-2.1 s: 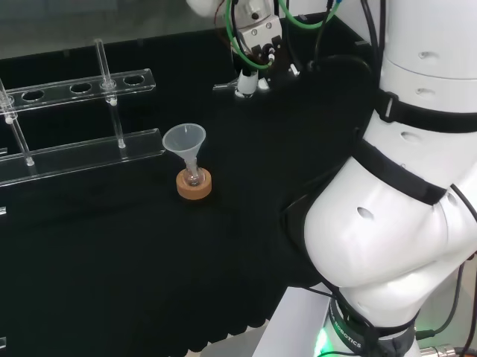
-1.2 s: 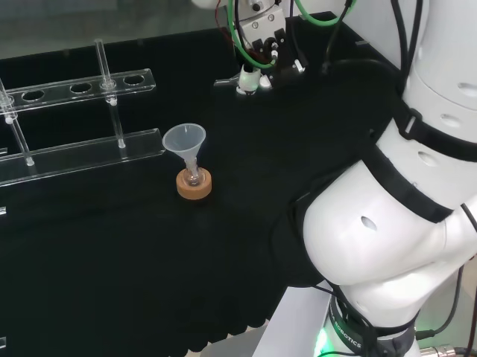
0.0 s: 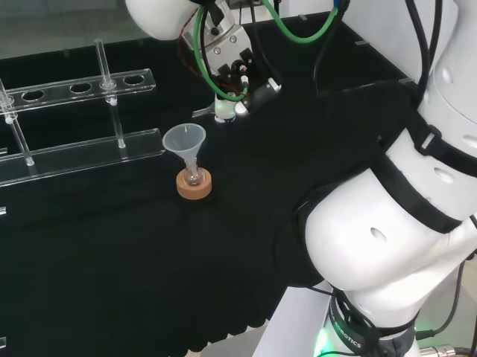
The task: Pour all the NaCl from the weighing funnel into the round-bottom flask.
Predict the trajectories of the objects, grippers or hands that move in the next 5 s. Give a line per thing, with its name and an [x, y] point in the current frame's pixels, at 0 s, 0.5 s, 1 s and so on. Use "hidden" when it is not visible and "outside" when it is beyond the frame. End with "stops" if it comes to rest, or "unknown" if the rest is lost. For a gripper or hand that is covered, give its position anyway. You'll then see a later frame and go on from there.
clear glass weighing funnel: [215, 109] [212, 113] [209, 116] [207, 111] [203, 102] [208, 107] [207, 117] [201, 121] [200, 123] hidden hidden
robot's hand: [233, 117] [230, 121] [228, 122] [229, 122] [221, 106] [229, 108] [229, 116] [220, 117] stops

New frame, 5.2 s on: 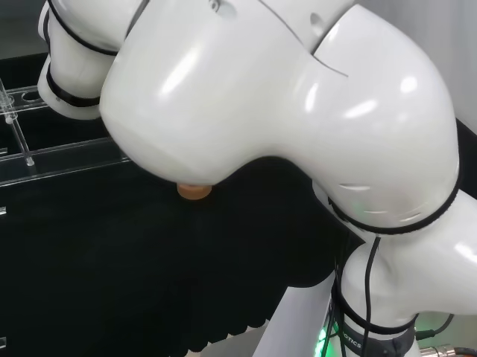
robot's hand: [220, 113] [221, 110] [223, 109] [220, 106] [215, 105] [215, 102] [212, 101] [213, 98] [214, 96] [215, 98] [214, 90]

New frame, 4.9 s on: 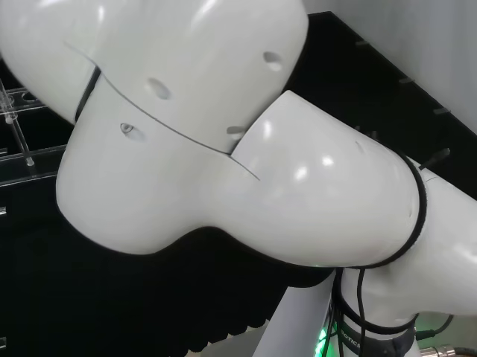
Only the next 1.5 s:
robot's hand: [215, 93] [215, 79] [221, 65] [230, 54]

